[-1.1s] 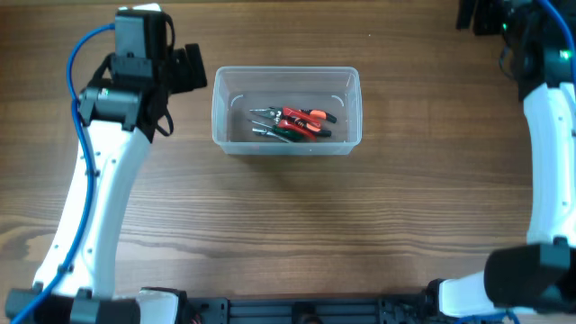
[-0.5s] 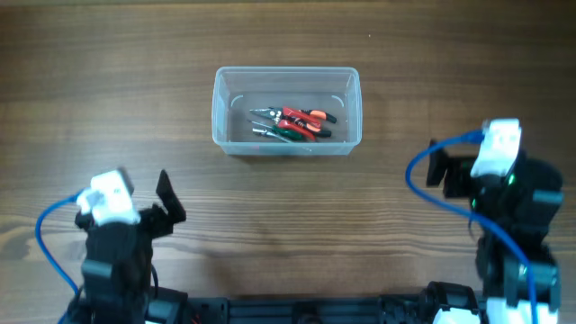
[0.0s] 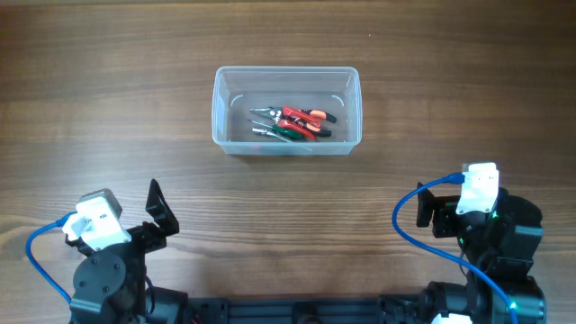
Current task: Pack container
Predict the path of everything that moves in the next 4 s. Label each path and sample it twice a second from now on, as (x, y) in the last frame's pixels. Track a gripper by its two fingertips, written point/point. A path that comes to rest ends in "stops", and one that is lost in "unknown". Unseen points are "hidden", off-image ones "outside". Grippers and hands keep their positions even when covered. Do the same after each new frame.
robot's left gripper: (98, 198)/(153, 182) (98, 198)/(153, 182) (98, 198)/(154, 182) (98, 198)/(154, 182) (98, 198)/(154, 182) (138, 177)/(190, 177) (155, 175)/(200, 175) stops
robot's right gripper: (420, 185)/(470, 181) (406, 196)/(459, 181) (392, 175)/(443, 157) (392, 179)/(439, 169) stops

